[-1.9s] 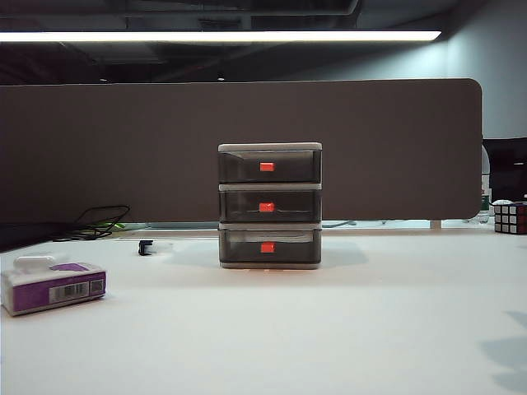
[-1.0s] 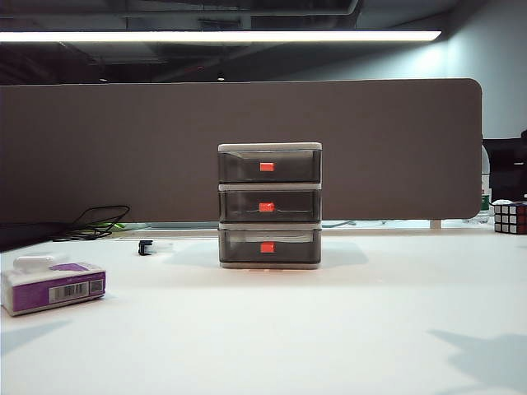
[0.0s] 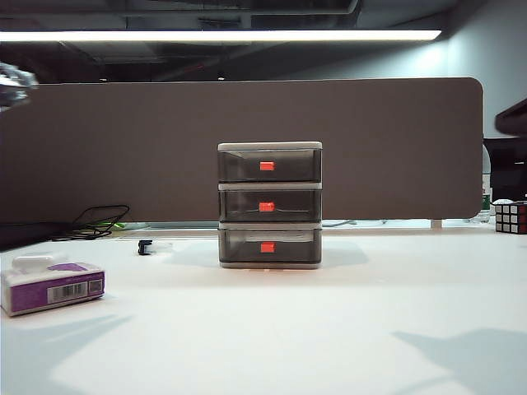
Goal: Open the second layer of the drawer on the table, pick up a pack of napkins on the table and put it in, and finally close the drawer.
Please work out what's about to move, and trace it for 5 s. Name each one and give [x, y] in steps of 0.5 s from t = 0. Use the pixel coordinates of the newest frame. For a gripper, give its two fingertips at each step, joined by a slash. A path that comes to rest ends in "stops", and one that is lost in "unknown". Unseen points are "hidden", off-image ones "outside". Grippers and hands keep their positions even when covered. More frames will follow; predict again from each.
robot's left gripper: [24, 95]/[31, 82] [93, 148]/[124, 128] [182, 194]/[215, 177] [238, 180]/[274, 176] [253, 199]/[281, 195] [260, 210]/[288, 206] [263, 210]/[286, 207] [267, 210]/[281, 207] [272, 208]/[275, 207] [273, 210]/[276, 209] [268, 217]/[271, 216]
robot's right gripper: [504, 118]/[504, 118] [414, 93]/[414, 93] [339, 122]/[339, 122] [309, 114]/[309, 114] [307, 132]/[307, 132] [301, 114]/[301, 114] [300, 149]/[300, 149] [304, 152]/[304, 152] [301, 165]/[301, 165] [298, 159]/[298, 159] [298, 164]/[298, 164]

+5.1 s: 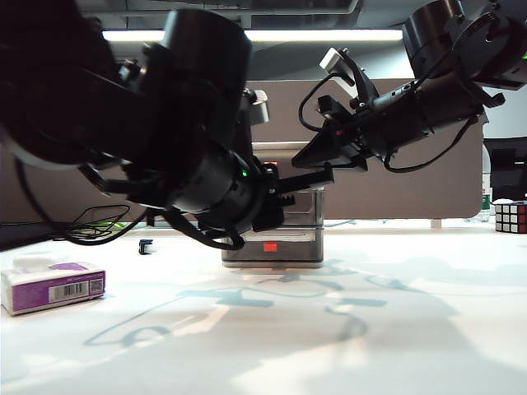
purple napkin pack: [54, 289] [54, 289] [54, 289] [54, 289] [54, 289] [54, 289] [54, 289] [54, 289] [54, 289] [56, 284] [85, 248]
robot's left gripper: [264, 218]/[267, 217] [276, 226]/[280, 225] [255, 240]/[283, 236] [189, 225]/[237, 230] [30, 250]/[93, 283] [4, 221]/[44, 226] [29, 216]/[59, 231] [32, 251]/[62, 269] [48, 276]/[77, 294] [51, 282]/[72, 295] [72, 251]/[91, 259]
robot's right gripper: [297, 164]/[297, 164] [296, 164]/[296, 164] [296, 163]/[296, 163] [296, 162]/[296, 162] [292, 161]/[292, 161] [292, 164]/[292, 164] [288, 162]/[288, 162] [288, 166]/[288, 166] [289, 170]/[289, 170] stops

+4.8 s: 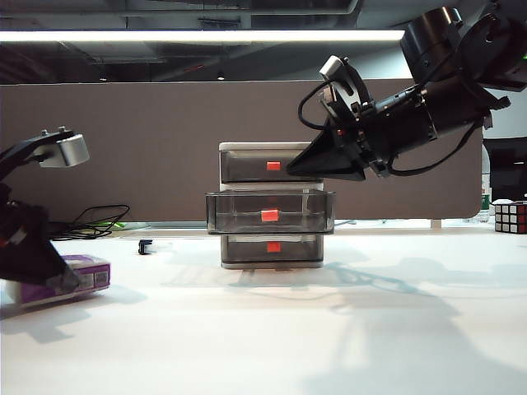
purple napkin pack: [58, 281] [135, 191] [181, 178] [226, 166] [258, 160] [269, 170] [271, 170] [280, 195] [287, 212] stops
robot's left gripper: [57, 276]/[75, 286] [138, 181]/[156, 184] [213, 129]/[231, 130] [243, 156]/[263, 158] [257, 155]/[276, 157] [267, 168]/[287, 172] [267, 161]/[287, 166] [263, 171]/[295, 178] [244, 122]/[266, 123] [248, 198]/[250, 198] [258, 211]/[259, 211]
robot's right gripper: [289, 171]/[289, 171] [289, 171]/[289, 171] [289, 171]/[289, 171] [294, 173]/[294, 173] [301, 137]/[301, 137] [304, 129]/[304, 129] [304, 130]/[304, 130] [304, 130]/[304, 130] [303, 125]/[303, 125] [290, 98]/[290, 98] [287, 131]/[287, 131]

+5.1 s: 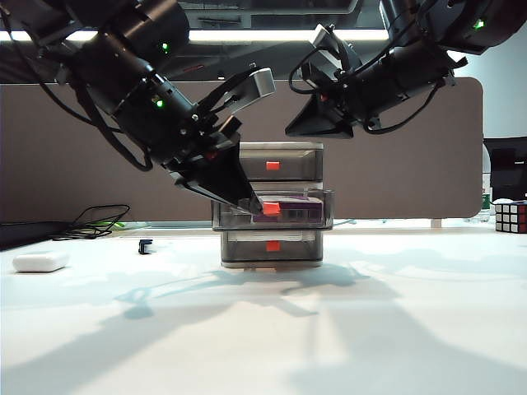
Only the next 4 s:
robot's left gripper: [259, 209]/[261, 209] [255, 208]/[256, 208] [250, 200]/[251, 200] [162, 100]/[164, 100] [68, 117]/[70, 116] [56, 124]/[58, 123] [3, 109]/[5, 108] outside outside
robot's right gripper: [288, 133]/[288, 133] [291, 141]/[291, 141] [292, 142]/[292, 142] [327, 57]/[327, 57] [420, 102]/[421, 102] [470, 153]/[470, 153] [499, 146]/[499, 146] outside outside

